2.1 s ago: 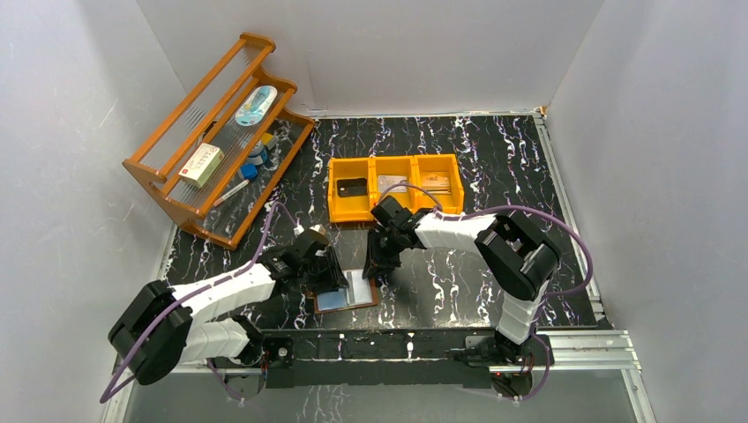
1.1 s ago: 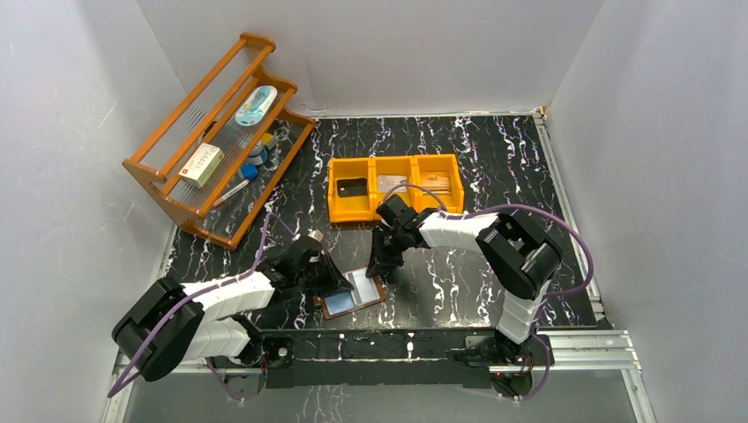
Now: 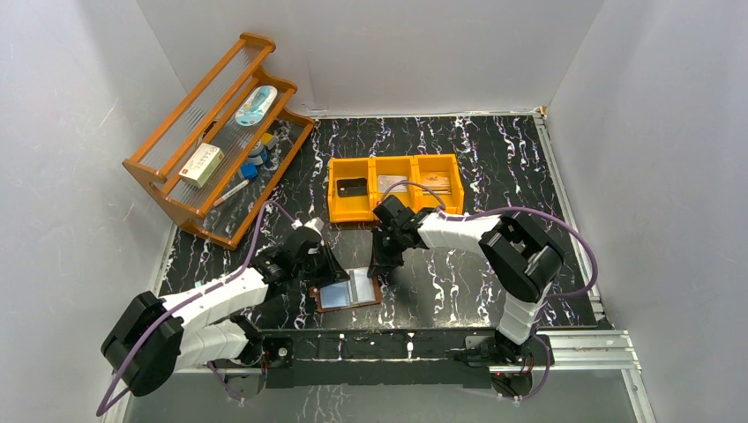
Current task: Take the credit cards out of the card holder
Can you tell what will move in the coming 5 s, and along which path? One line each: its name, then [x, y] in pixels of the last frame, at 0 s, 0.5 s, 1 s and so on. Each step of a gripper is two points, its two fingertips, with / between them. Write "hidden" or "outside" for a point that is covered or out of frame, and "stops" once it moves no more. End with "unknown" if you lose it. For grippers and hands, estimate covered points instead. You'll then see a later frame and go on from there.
robot's left gripper: [348, 277]/[349, 277] [336, 278]/[337, 277] [334, 277]/[335, 276] [344, 279]/[349, 277] [339, 289]/[347, 285] [342, 287]/[346, 285] [350, 285]/[352, 283] [347, 281]/[348, 281] [338, 280]/[338, 279] [324, 267]/[338, 260] [311, 282]/[327, 273]
robot's right gripper: [369, 275]/[369, 275] [363, 259]/[377, 259] [354, 274]/[370, 271] [363, 274]/[366, 273] [364, 275]/[364, 275] [362, 275]/[362, 275] [365, 270]/[365, 270] [366, 268]/[366, 268] [363, 273]/[367, 273] [359, 267]/[376, 266] [340, 277]/[356, 273]

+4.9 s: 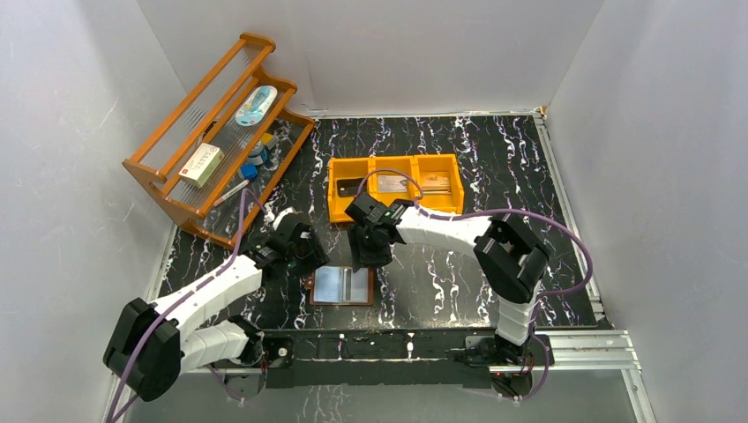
robot's left gripper: [313, 268]/[328, 260] [315, 283]/[327, 275] [320, 284]/[327, 278] [318, 277]/[328, 271] [326, 279]/[340, 273] [331, 281]/[340, 277] [330, 282]/[341, 277] [329, 284]/[340, 279] [329, 284]/[339, 279] [329, 284]/[339, 279] [314, 284]/[329, 277]
robot's right gripper: [354, 270]/[371, 268] [344, 279]/[361, 274] [359, 276]/[365, 274] [358, 262]/[367, 260] [367, 274]/[374, 274] [367, 271]/[376, 271] [369, 271]/[377, 271] [369, 274]/[372, 275] [367, 274]/[367, 274] [361, 273]/[361, 273] [358, 265]/[358, 265]

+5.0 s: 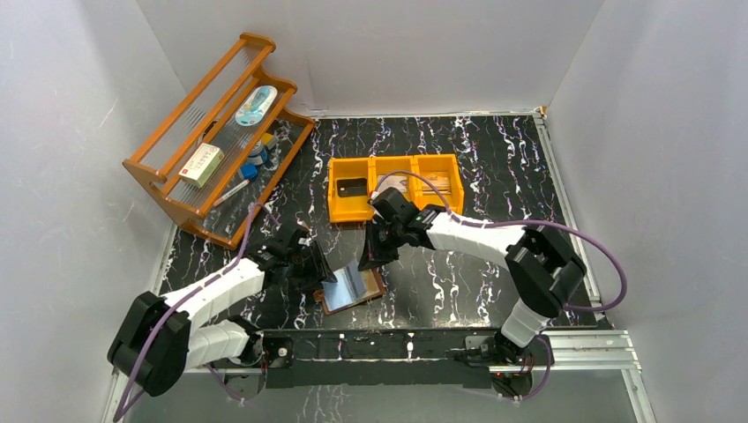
robot's left gripper: [322, 285]/[335, 279] [319, 277]/[334, 270] [336, 276]/[349, 270] [334, 285]/[343, 280] [333, 284]/[341, 280] [334, 277]/[347, 269] [340, 291]/[349, 284] [341, 292]/[344, 288] [344, 290]/[345, 287] stops

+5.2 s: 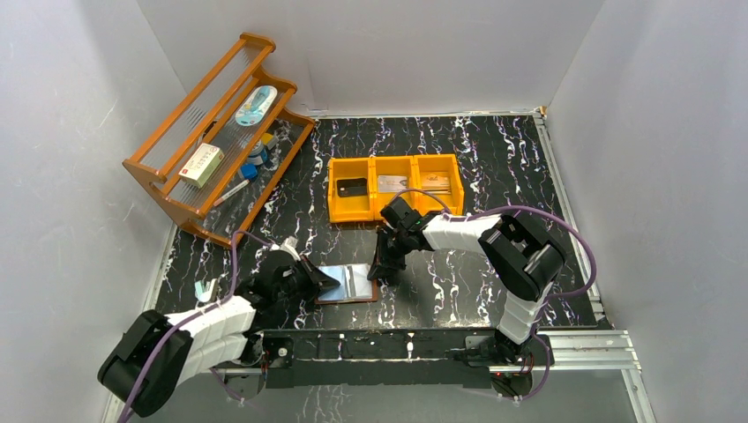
robot's left gripper: [338, 282]/[339, 282] [347, 274]/[353, 269] [352, 272]/[353, 270] [356, 269]/[358, 268] [358, 276]/[361, 275] [362, 275]/[363, 275] [358, 278]/[359, 278] [350, 275]/[351, 275] [345, 274]/[345, 274] [349, 278]/[353, 277] [341, 269]/[342, 269]
robot's right gripper: [370, 277]/[370, 277] [370, 277]/[370, 277] [373, 278]/[373, 278] [374, 280]/[374, 280] [377, 281]/[377, 281] [381, 283]/[381, 283] [373, 272]/[383, 276] [369, 262]/[386, 264] [355, 262]/[362, 263] [360, 279]/[362, 280] [359, 268]/[368, 270]

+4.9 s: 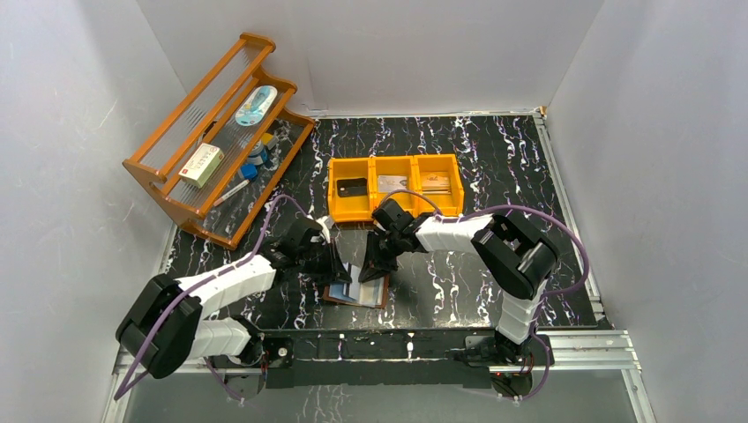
white card with black stripe: [352, 282] [340, 251] [351, 233] [360, 228] [364, 228] [378, 213] [400, 180] [394, 183] hidden hidden hidden
robot's left gripper: [350, 280]/[351, 280] [338, 250]/[339, 250] [348, 230]/[349, 230] [362, 224]/[362, 224] [356, 228]/[360, 226] [337, 236]/[356, 225] [326, 241]/[349, 230] [315, 241]/[341, 231] stops
robot's right gripper: [360, 279]/[362, 280] [365, 237]/[377, 240] [373, 220]/[384, 224] [363, 219]/[366, 221] [364, 223]/[364, 223] [378, 195]/[378, 195] [402, 177]/[402, 177] [397, 173]/[397, 173] [391, 176]/[391, 176] [389, 183]/[391, 175] [385, 183]/[390, 174]

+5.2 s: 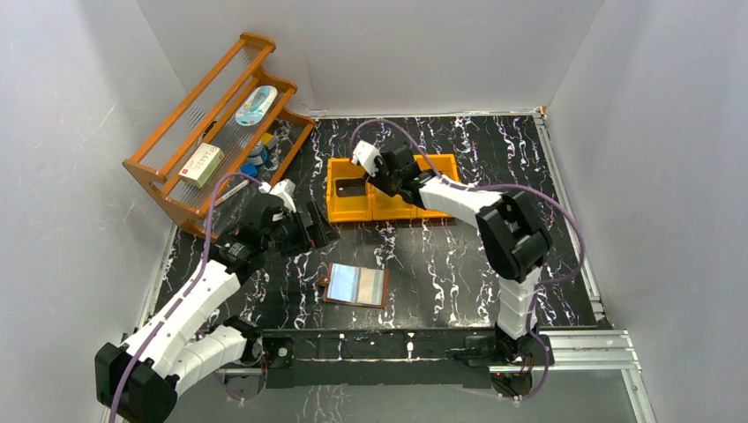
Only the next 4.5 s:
robot's left gripper: [311, 244]/[339, 234] [323, 258]/[347, 250] [325, 272]/[346, 265] [330, 275]/[349, 270] [332, 286]/[348, 283] [334, 286]/[348, 283] [336, 287]/[351, 283] [339, 287]/[352, 284] [338, 287]/[352, 284] [327, 284]/[341, 280]
robot's right gripper: [384, 182]/[390, 173] [371, 240]/[380, 240] [370, 271]/[379, 274] [373, 282]/[382, 284] [373, 282]/[378, 283] [372, 279]/[380, 282] [373, 282]/[378, 283] [373, 279]/[374, 280] [367, 273]/[370, 274] [345, 269]/[353, 271]

